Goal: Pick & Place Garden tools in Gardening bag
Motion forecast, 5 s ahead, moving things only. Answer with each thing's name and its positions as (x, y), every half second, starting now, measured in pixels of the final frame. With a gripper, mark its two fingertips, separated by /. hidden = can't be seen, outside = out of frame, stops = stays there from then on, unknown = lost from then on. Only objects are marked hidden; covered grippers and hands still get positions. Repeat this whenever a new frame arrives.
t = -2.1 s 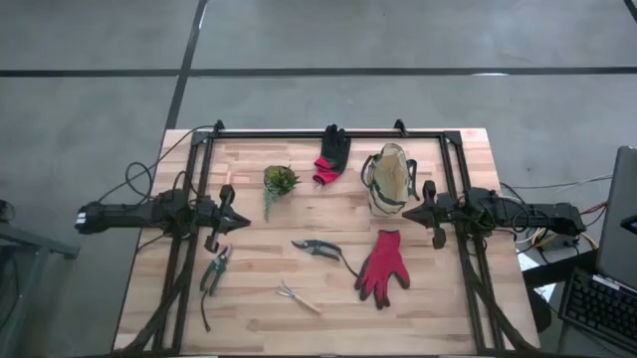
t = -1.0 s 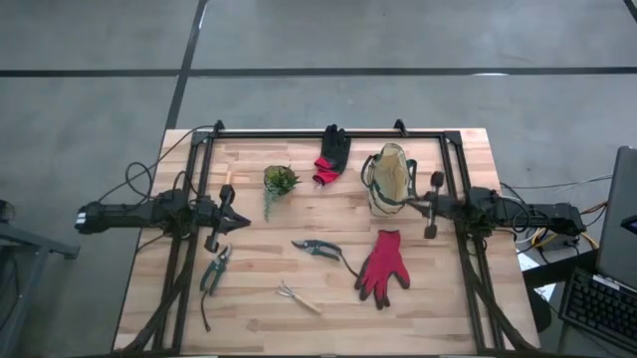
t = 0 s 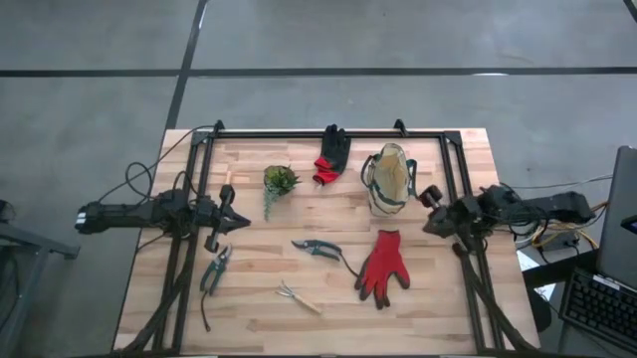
green pruning shears: (318, 249) (318, 249) (318, 249) (318, 249) (318, 249) (318, 249) (317, 251) (329, 241) (344, 230) (354, 218) (355, 206)
robot's right gripper: (421, 229)/(421, 229) (387, 248)/(387, 248) (347, 266)/(347, 266) (342, 265)/(342, 263) (332, 264)/(332, 256) (332, 261)/(332, 254) (333, 256)/(333, 255) (347, 244)/(346, 243) (364, 227)/(364, 226) (388, 218)/(388, 217) (381, 227)/(380, 226)

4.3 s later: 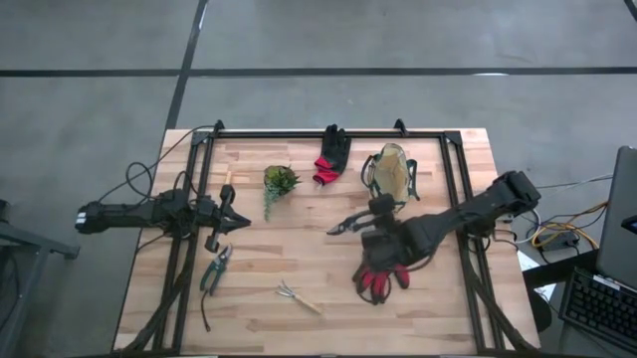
green pruning shears: (353, 223) (354, 210) (355, 198) (356, 186) (357, 176) (383, 206) (392, 200) (396, 193) (401, 194) (399, 194) (397, 205)
robot's right gripper: (376, 221)/(376, 220) (383, 223)/(382, 221) (379, 222)/(378, 220) (375, 194)/(375, 192) (382, 184)/(382, 182) (410, 209)/(410, 207) (417, 205)/(416, 203) (419, 190)/(419, 189) (425, 190)/(424, 189) (425, 185)/(424, 183) (417, 211)/(417, 209)

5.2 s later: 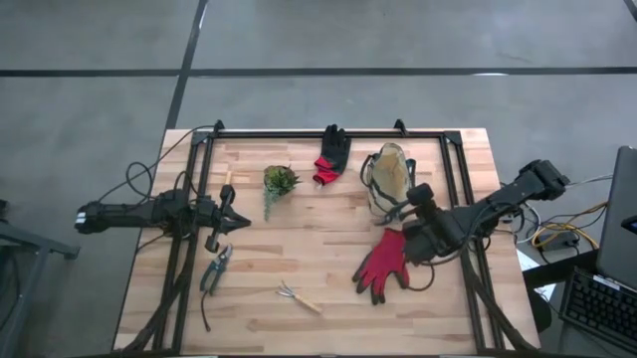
green pruning shears: (397, 213) (401, 199) (401, 190) (397, 189) stops
robot's right gripper: (420, 208)/(420, 207) (430, 195)/(429, 194) (427, 187)/(426, 186) (419, 181)/(419, 180) (429, 173)/(429, 172) (431, 171)/(430, 170) (427, 174)/(426, 173) (419, 179)/(418, 179) (413, 184)/(410, 183) (412, 185)/(410, 184) (411, 184)/(404, 181)

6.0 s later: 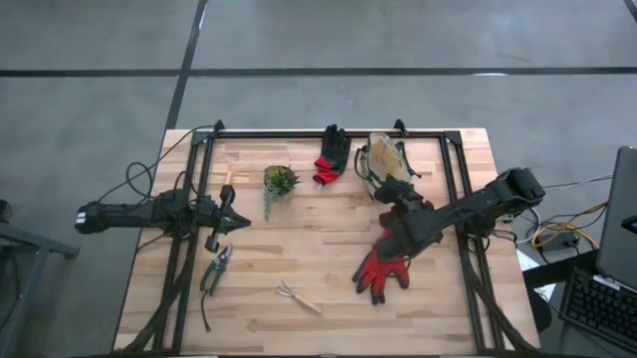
robot's right gripper: (399, 182)/(388, 175) (384, 179)/(383, 165) (346, 229)/(347, 211) (329, 266)/(329, 246) (311, 294)/(306, 276) (294, 293)/(287, 279) (282, 294)/(275, 283) (289, 287)/(283, 277) (344, 279)/(340, 271) (377, 267)/(374, 257) (377, 264)/(376, 257)

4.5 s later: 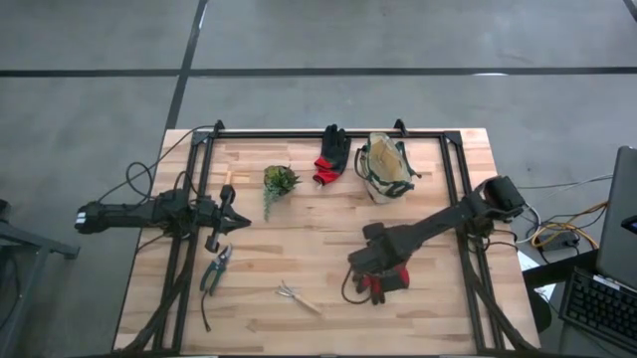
red gardening glove: (382, 266) (382, 266) (372, 264) (364, 256) (361, 236) (373, 179) (383, 141) (392, 136) (396, 144) (402, 154) (386, 161)
robot's right gripper: (377, 267)/(374, 257) (377, 264)/(376, 257) (367, 260)/(367, 260) (362, 257)/(362, 257) (361, 234)/(361, 234) (376, 175)/(376, 175) (392, 136)/(392, 136) (399, 126)/(399, 126) (399, 128)/(399, 128) (398, 134)/(398, 134) (379, 146)/(379, 146)

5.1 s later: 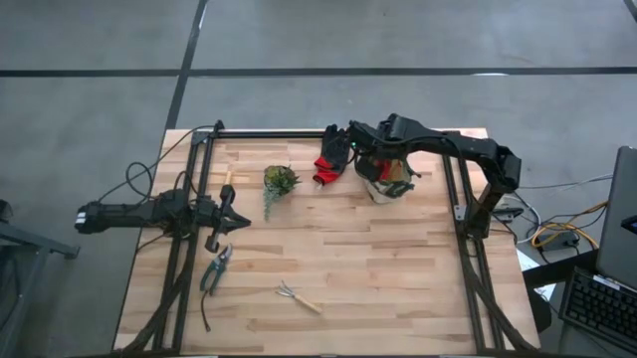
robot's right gripper: (377, 147)/(377, 147) (381, 139)/(381, 139) (387, 142)/(387, 142) (397, 170)/(397, 170) (400, 178)/(401, 172) (395, 178)/(395, 173) (394, 167)/(394, 167) (382, 174)/(382, 174) (371, 156)/(371, 156) (381, 163)/(381, 163) (382, 172)/(382, 172)

